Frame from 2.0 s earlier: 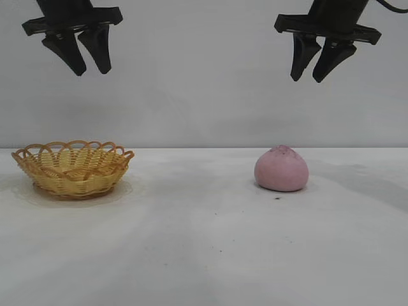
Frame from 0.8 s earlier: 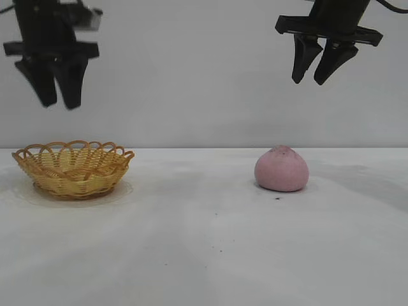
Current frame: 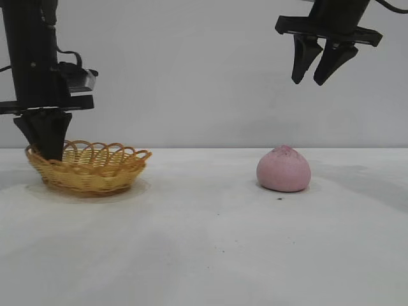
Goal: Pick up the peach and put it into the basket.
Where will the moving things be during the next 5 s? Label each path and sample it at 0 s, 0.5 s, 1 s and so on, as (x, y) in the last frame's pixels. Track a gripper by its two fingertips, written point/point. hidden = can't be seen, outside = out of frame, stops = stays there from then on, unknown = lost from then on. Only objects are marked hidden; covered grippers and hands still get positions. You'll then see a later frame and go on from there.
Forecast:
yellow wicker basket: (89, 168) (166, 160) (171, 172) stops
pink peach: (281, 169) (281, 169) (281, 169) (281, 169) (281, 169) (281, 169) (281, 169) (281, 169) (281, 169) (281, 169) (281, 160)
left gripper: (48, 161)/(55, 161) (107, 157)/(118, 149) (93, 170)/(124, 155) (49, 120)/(91, 115) (7, 114)/(16, 112) (0, 98)/(3, 96) outside outside outside outside outside
right gripper: (296, 84)/(319, 85) (296, 84)/(318, 85) (295, 84)/(318, 85) (294, 84)/(317, 85) (293, 84)/(316, 85) (294, 84)/(317, 86) (293, 85)/(315, 87) (291, 85)/(314, 88) (291, 90)/(314, 92) (276, 126)/(301, 129) (278, 143)/(290, 140)

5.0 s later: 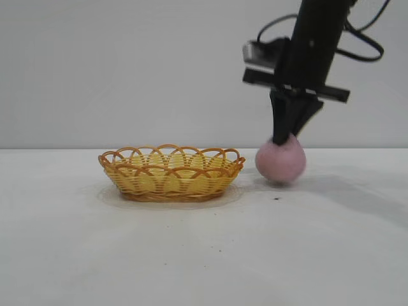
pink peach: (280, 159) (206, 118) (173, 158) (171, 165) stops
right gripper: (278, 144)/(289, 141) (205, 105)/(217, 101) (165, 133)/(188, 133) (179, 103)/(216, 107) (237, 54)/(273, 53) (349, 47)/(383, 43) (380, 11)/(405, 9) outside outside outside outside

